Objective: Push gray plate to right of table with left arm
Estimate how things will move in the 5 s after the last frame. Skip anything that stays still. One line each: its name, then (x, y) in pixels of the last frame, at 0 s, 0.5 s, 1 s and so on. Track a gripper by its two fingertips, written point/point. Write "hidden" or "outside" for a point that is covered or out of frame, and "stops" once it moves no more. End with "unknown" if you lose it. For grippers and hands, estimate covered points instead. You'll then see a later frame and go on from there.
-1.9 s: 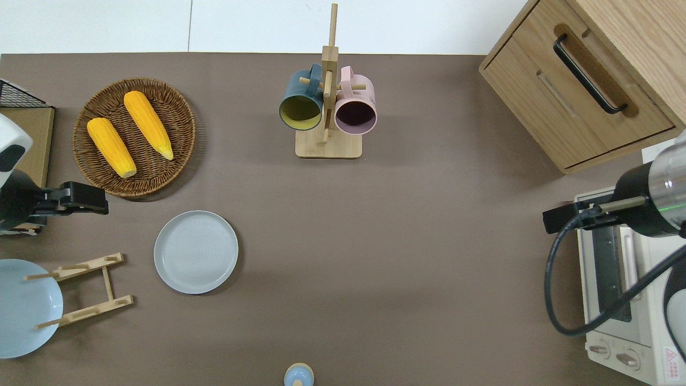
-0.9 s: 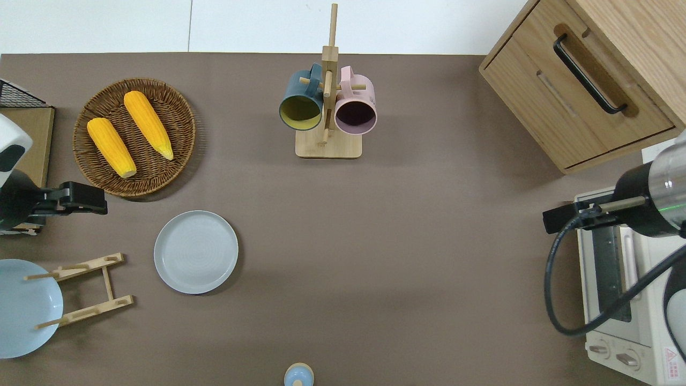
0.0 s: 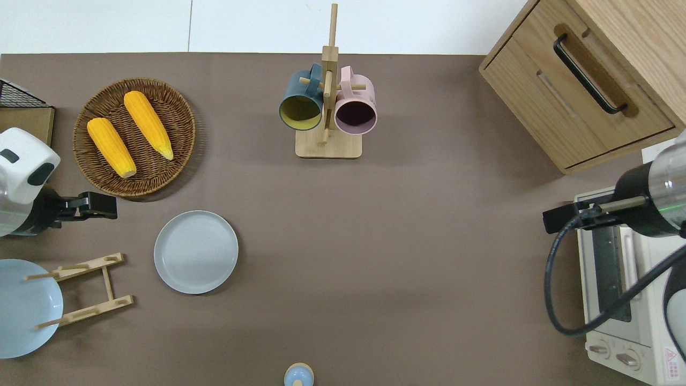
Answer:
gray plate: (196, 252) (196, 252) (196, 252) (196, 252) (196, 252) (195, 255) (194, 256) (196, 255) (217, 251) (248, 248) (279, 248)
robot's left gripper: (114, 214)/(61, 224) (136, 234)/(90, 243) (157, 254)/(115, 262) (168, 264)/(129, 272) (172, 264)/(136, 271) (159, 266)/(155, 267) (158, 265)/(157, 265) (158, 265)/(157, 265) (184, 263)/(183, 263) (210, 262)/(208, 263) (248, 263)/(247, 263)

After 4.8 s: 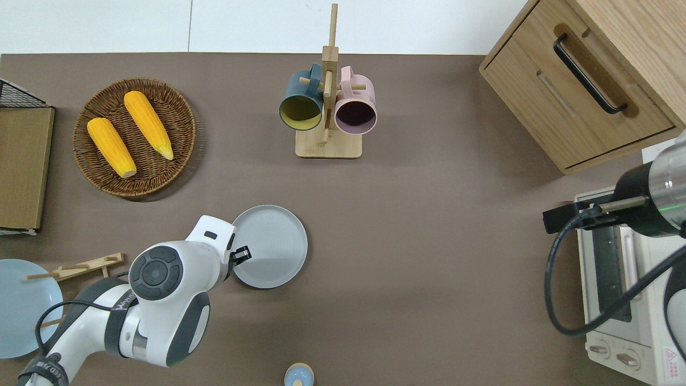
gray plate: (267, 247) (297, 249) (328, 251) (351, 253) (360, 254) (368, 254) stops
robot's left gripper: (233, 262)/(232, 263) (272, 266)/(271, 266) (304, 270)/(304, 271) (321, 275)/(320, 276) (333, 277)/(332, 278) (339, 277)/(338, 278) (343, 272)/(330, 282) (349, 265)/(317, 289) (301, 256)/(260, 277) (202, 245)/(149, 261) (132, 245)/(77, 255)

